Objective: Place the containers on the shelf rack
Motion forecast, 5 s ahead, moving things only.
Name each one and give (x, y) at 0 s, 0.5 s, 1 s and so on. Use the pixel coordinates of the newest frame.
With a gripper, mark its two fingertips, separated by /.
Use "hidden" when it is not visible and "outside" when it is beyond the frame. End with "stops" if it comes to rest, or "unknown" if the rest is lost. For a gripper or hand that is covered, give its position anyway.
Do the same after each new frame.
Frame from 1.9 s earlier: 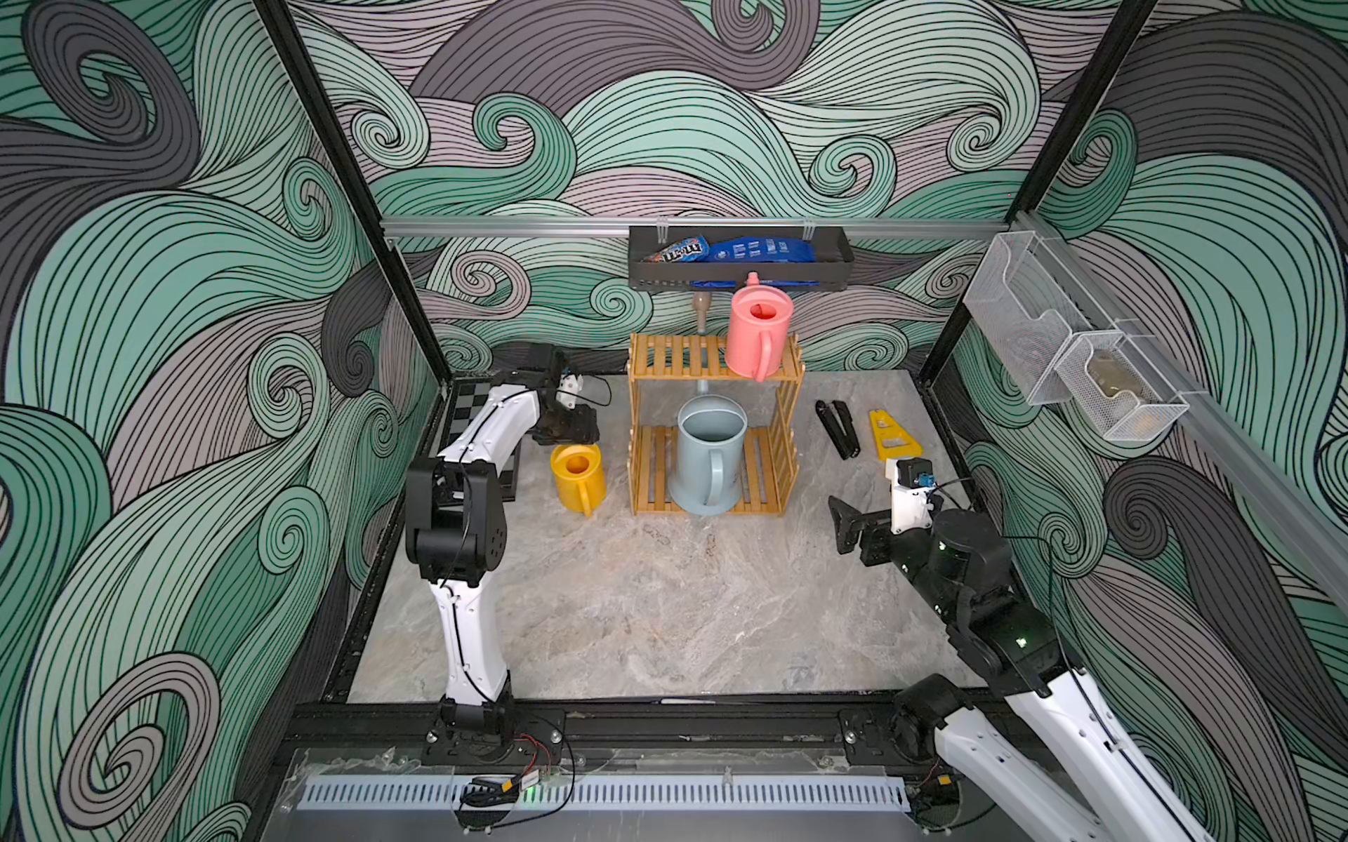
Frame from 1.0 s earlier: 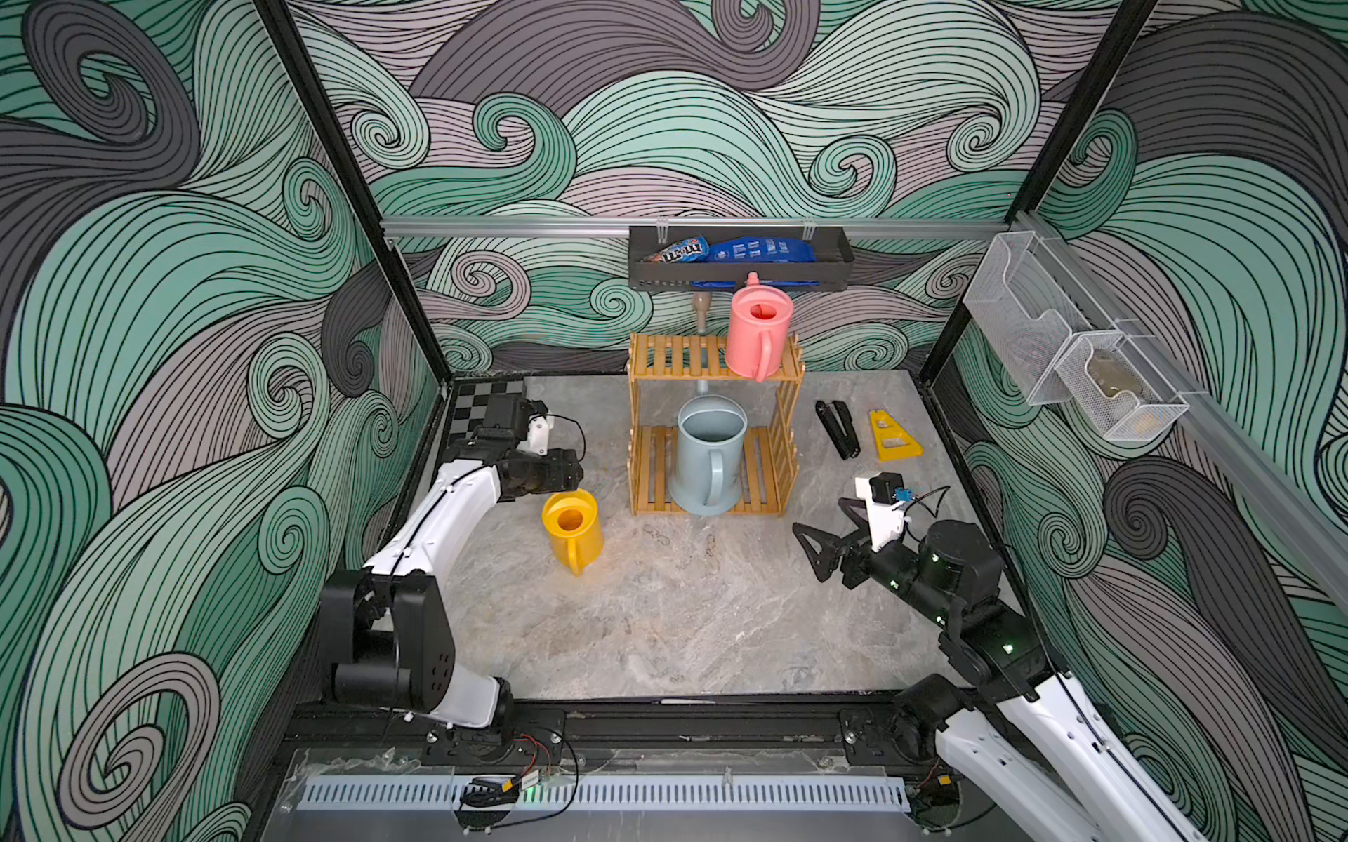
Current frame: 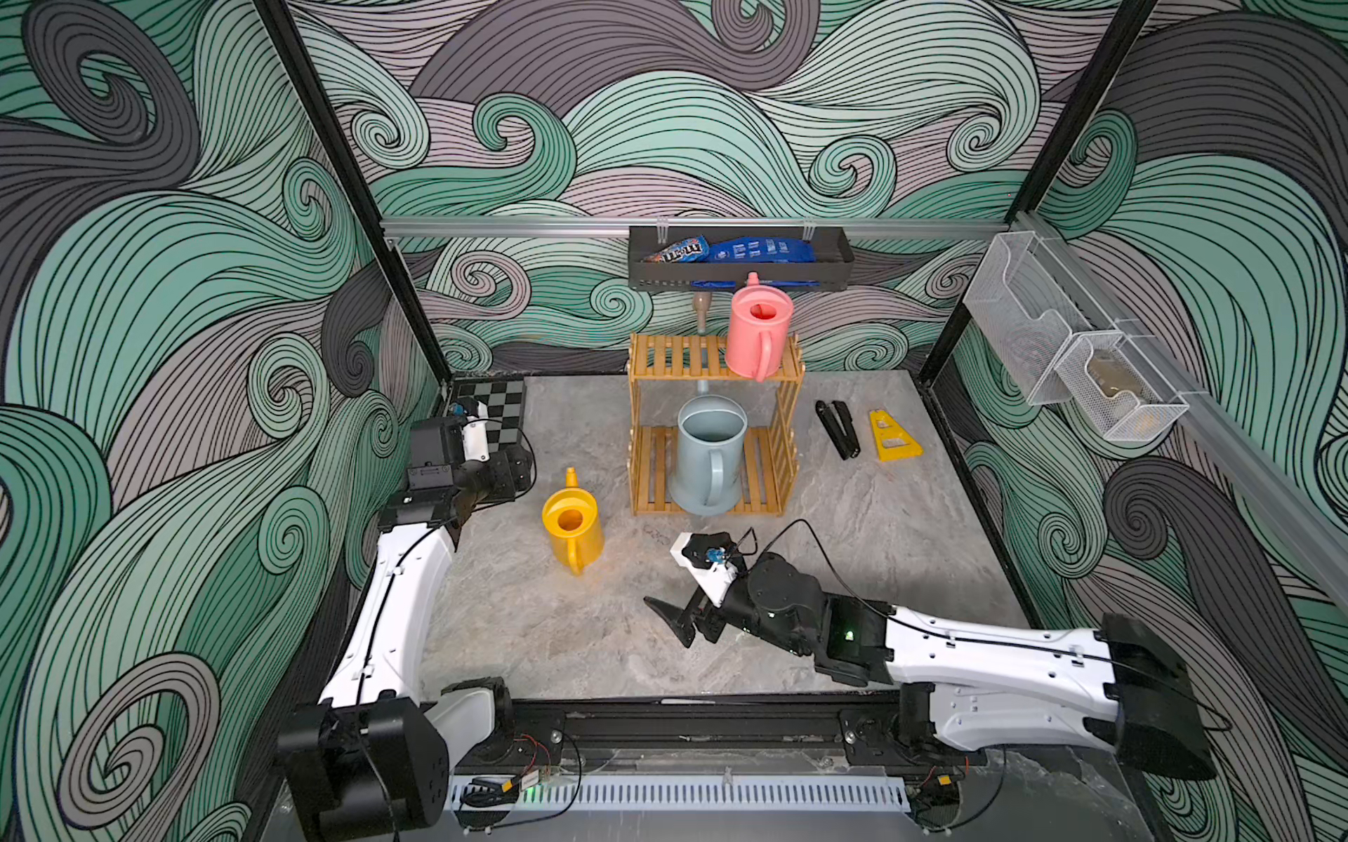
robot's right gripper: (646, 600)/(682, 544) (581, 584)/(617, 530) (555, 572)/(587, 522) (573, 558)/(609, 514) (586, 547)/(618, 518) (592, 543)/(605, 532) (593, 528)/(600, 522) (593, 528)/(612, 513) (585, 546)/(603, 532) (588, 538)/(599, 530) (596, 534)/(603, 529)

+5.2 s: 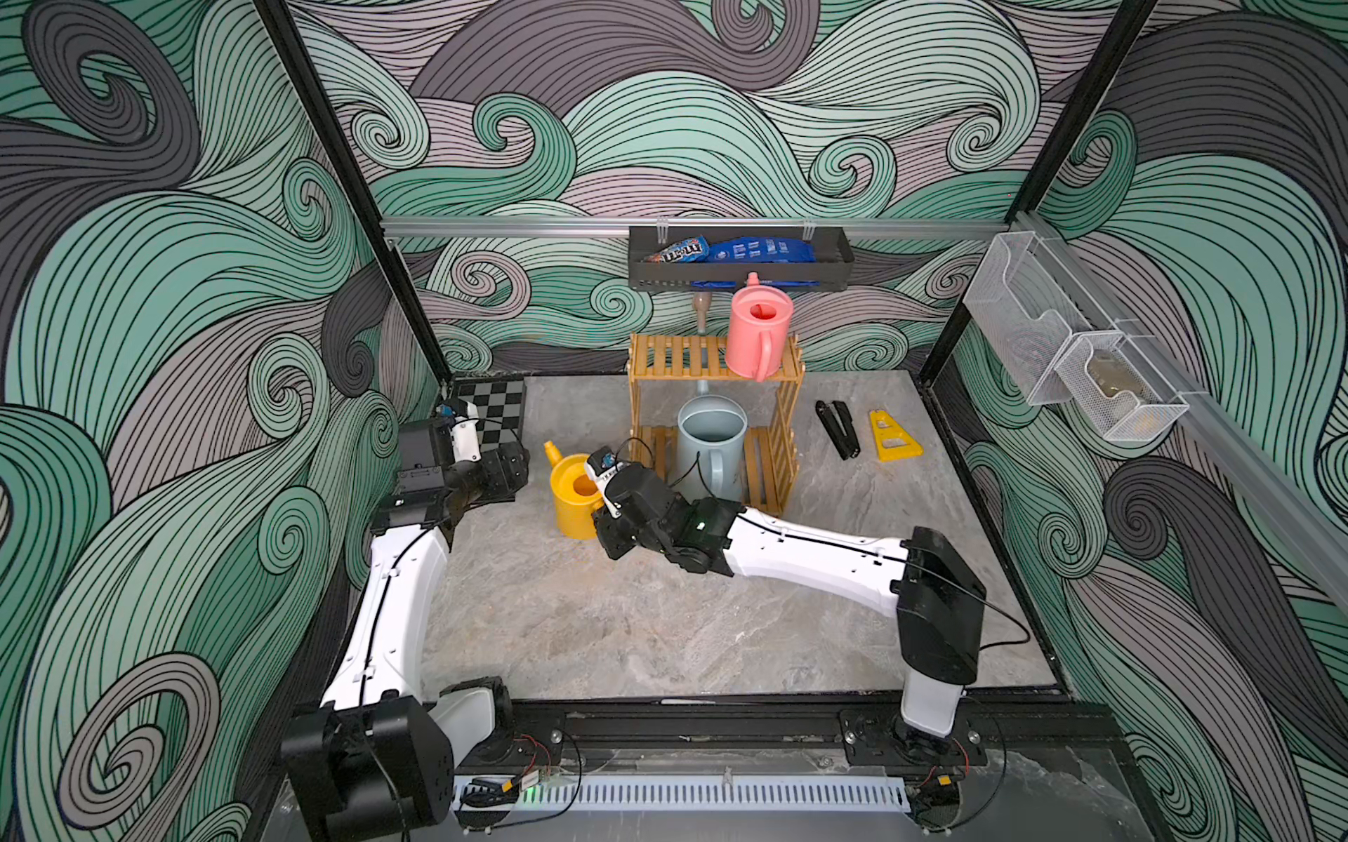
yellow watering can: (577, 495) (594, 423) (615, 361) (644, 329) (658, 322) stops
robot's left gripper: (480, 466)/(526, 454) (480, 466)/(526, 455) (483, 466)/(529, 455) (484, 466)/(530, 455) (484, 466)/(530, 455) (484, 466)/(530, 455) (485, 465)/(530, 455) (485, 465)/(531, 455) (485, 463)/(535, 454) (507, 450)/(555, 450) (529, 468)/(575, 476)
robot's right gripper: (596, 514)/(604, 509) (603, 473)/(613, 467) (632, 377)/(643, 374) (658, 363)/(669, 360) (665, 353)/(675, 350) (658, 353)/(679, 348) (650, 357)/(672, 352) (662, 358)/(687, 352) (702, 372)/(746, 360) (798, 394)/(864, 379) (852, 433)/(916, 428)

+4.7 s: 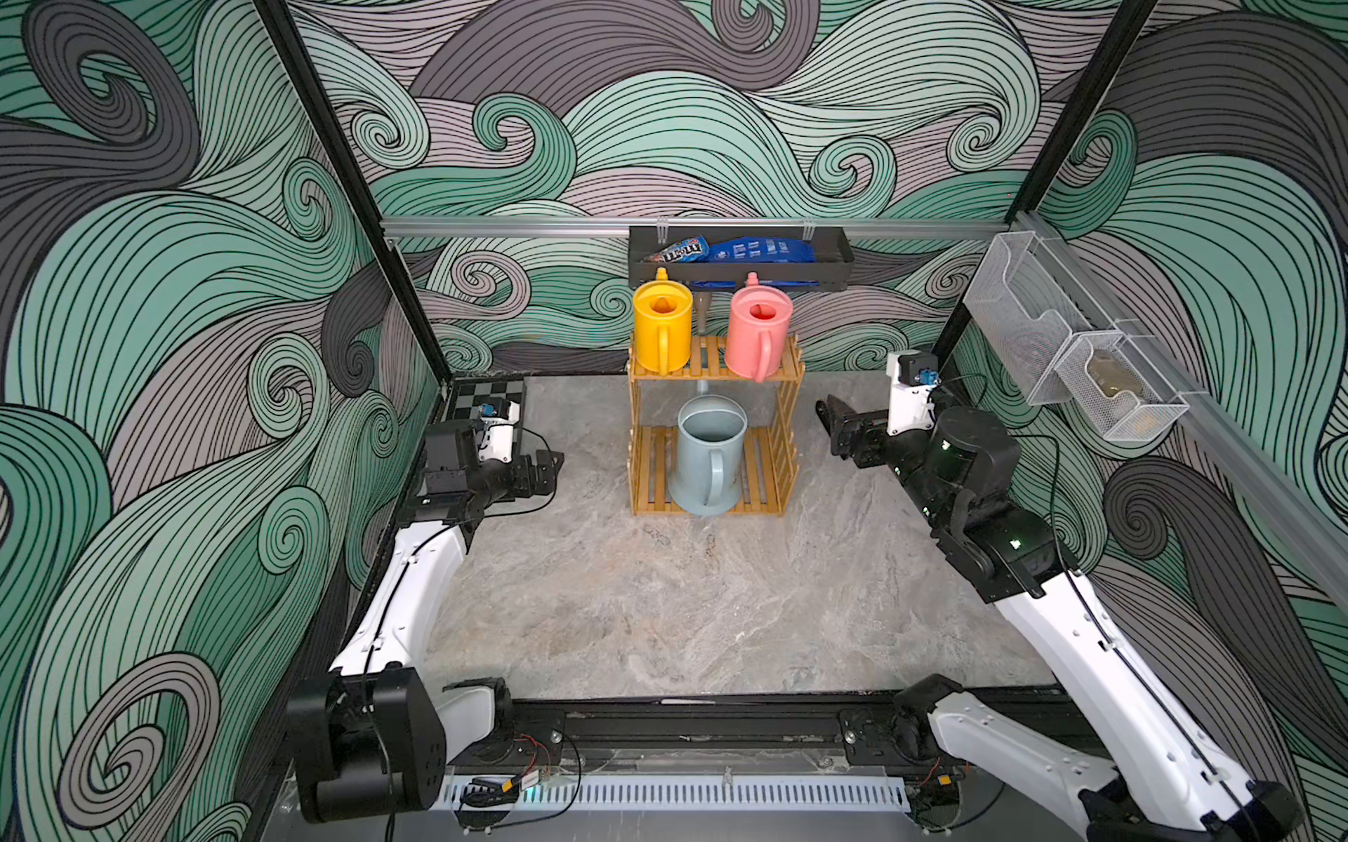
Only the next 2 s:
robot's left gripper: (515, 455)/(563, 458) (535, 477)/(579, 487) (541, 482)/(585, 494) (527, 492)/(573, 500) (520, 479)/(568, 485)
robot's right gripper: (829, 399)/(896, 387) (850, 458)/(911, 455) (846, 494)/(905, 492) (847, 488)/(904, 491) (841, 480)/(894, 482)

